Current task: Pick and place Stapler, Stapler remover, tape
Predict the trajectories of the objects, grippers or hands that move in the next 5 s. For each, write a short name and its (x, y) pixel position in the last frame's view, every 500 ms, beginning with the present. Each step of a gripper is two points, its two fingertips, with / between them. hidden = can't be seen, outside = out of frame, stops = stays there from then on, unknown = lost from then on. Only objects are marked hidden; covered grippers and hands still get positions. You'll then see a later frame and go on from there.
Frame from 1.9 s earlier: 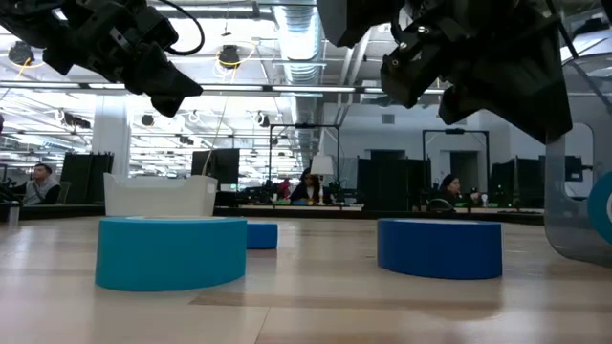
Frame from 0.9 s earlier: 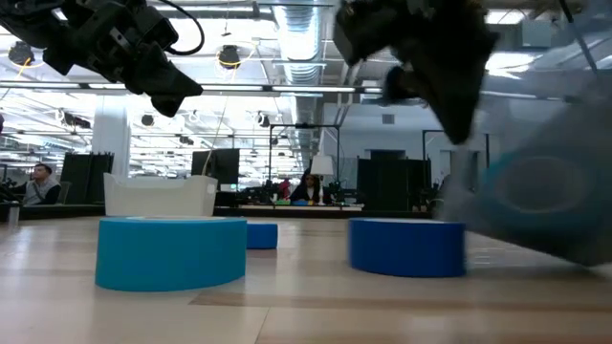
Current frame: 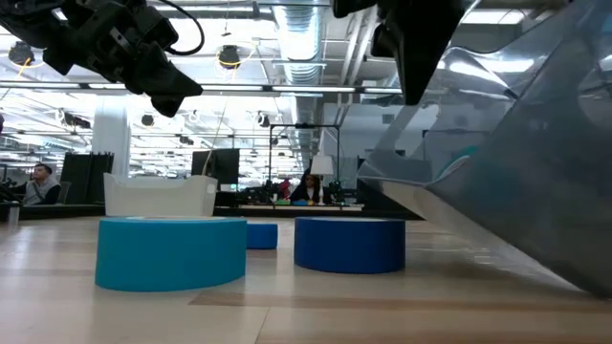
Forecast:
translucent grey plastic bin: (516, 155) (514, 183) stops
teal tape roll: (483, 186) (491, 236) (491, 236) (488, 236) (485, 236) (482, 236) (480, 236) stops
dark blue tape roll: (350, 245) (350, 245) (350, 245) (358, 246) (366, 247) (362, 233) (348, 140) (428, 38) (499, 35) (555, 53) (558, 159)
robot's right gripper: (408, 106)/(408, 106) (422, 107)/(418, 109) (348, 62)/(344, 77) (400, 191)/(387, 201) (345, 210)/(340, 216) (375, 276)/(366, 277) (324, 144)/(323, 145) (436, 50)/(432, 53) (505, 16)/(500, 22) (588, 41)/(580, 45) outside

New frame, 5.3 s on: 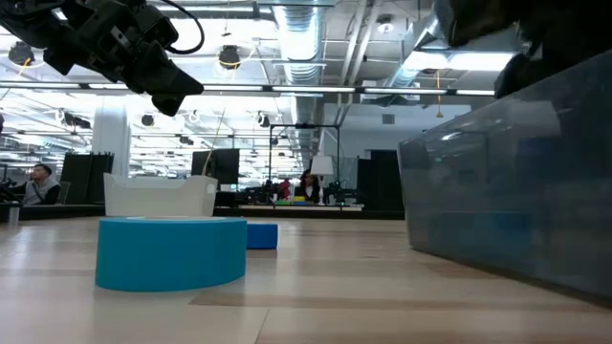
dark blue tape roll: (559, 222) (559, 231) (559, 239) (558, 247) stops
teal tape roll: (171, 253) (171, 253) (171, 253) (171, 253) (171, 253) (171, 253) (172, 253) (174, 253) (183, 242) (235, 160) (407, 13)
robot's right gripper: (608, 171)/(602, 173) outside outside (522, 21)/(514, 51) outside (193, 135)/(194, 144) (193, 203)/(190, 206) (198, 207)/(191, 212) (189, 273)/(185, 269) (198, 142)/(199, 145) outside

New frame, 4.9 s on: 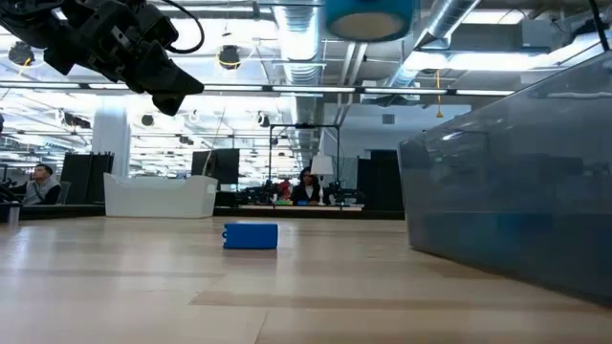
teal tape roll: (369, 11) (558, 19) (595, 164) (597, 186) (596, 188) stops
robot's left gripper: (202, 88)/(202, 88) (202, 88)/(202, 88) (202, 88)/(202, 88) (202, 88)/(202, 88) (202, 88)/(202, 88) (202, 88)/(202, 88) (202, 88)/(202, 88) (206, 80)/(206, 80) (225, 76)/(225, 76) (274, 114)/(274, 114) (266, 155)/(266, 155)
robot's right gripper: outside/(358, 5) (562, 13)/(555, 19) outside outside (424, 31)/(421, 62) (351, 107)/(348, 108) (354, 164)/(354, 164) (358, 71)/(358, 71) (391, 71)/(391, 71) (394, 92)/(394, 92) (397, 102)/(397, 103)

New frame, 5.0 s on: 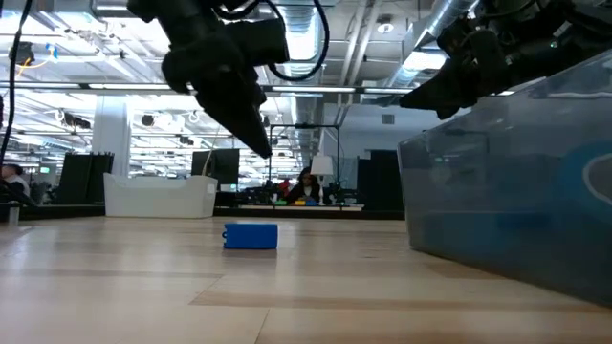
small blue stapler: (251, 236) (251, 236) (251, 236) (252, 236) (259, 235) (257, 235) (244, 233) (241, 233) (242, 233) (249, 136) (227, 110)
robot's left gripper: (266, 155)/(266, 155) (256, 127)/(256, 127) (259, 109)/(258, 107) (260, 201)/(251, 197) (277, 213)/(271, 213) (288, 206)/(286, 206) (260, 232)/(259, 232) (258, 234)/(258, 234) (259, 233)/(259, 233) (278, 132)/(278, 131) (241, 91)/(243, 91)

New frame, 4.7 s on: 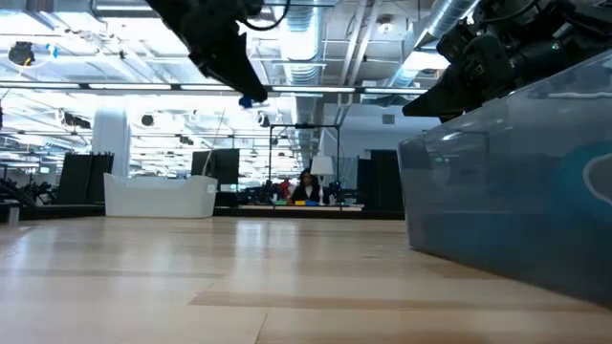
small blue stapler: (251, 97) (211, 118) (181, 148) (164, 176) hidden hidden hidden hidden hidden hidden hidden
robot's left gripper: (264, 102)/(265, 102) (226, 99)/(228, 99) (187, 156)/(190, 156) (170, 174)/(173, 174) (168, 174)/(176, 174) (207, 148)/(211, 146) (207, 27)/(204, 19) outside outside outside outside
robot's right gripper: (401, 111)/(401, 112) (401, 112)/(401, 112) (401, 112)/(401, 112) (401, 111)/(401, 111) (401, 111)/(401, 111) (398, 71)/(398, 71) (420, 19)/(419, 20) (422, 15)/(422, 16) (455, 5)/(454, 5) outside outside

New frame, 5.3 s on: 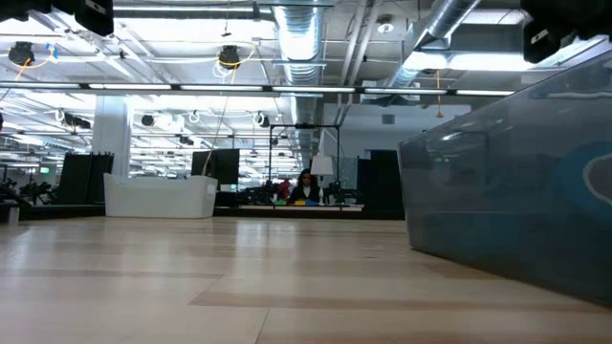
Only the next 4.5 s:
robot's left gripper: outside outside (124, 14)/(109, 6) (135, 54)/(121, 48) (146, 66)/(135, 59) (156, 81)/(148, 76) (155, 81)/(147, 77) (155, 81)/(147, 76) (155, 82)/(147, 77) (157, 92)/(148, 87)
robot's right gripper: (526, 0)/(525, 0) (522, 8)/(521, 9) (510, 30)/(510, 30) (511, 28)/(510, 28) (511, 28)/(510, 28) (511, 28)/(510, 28) (511, 28)/(510, 28) (507, 29)/(507, 30) (497, 55)/(497, 55) (498, 69)/(498, 69)

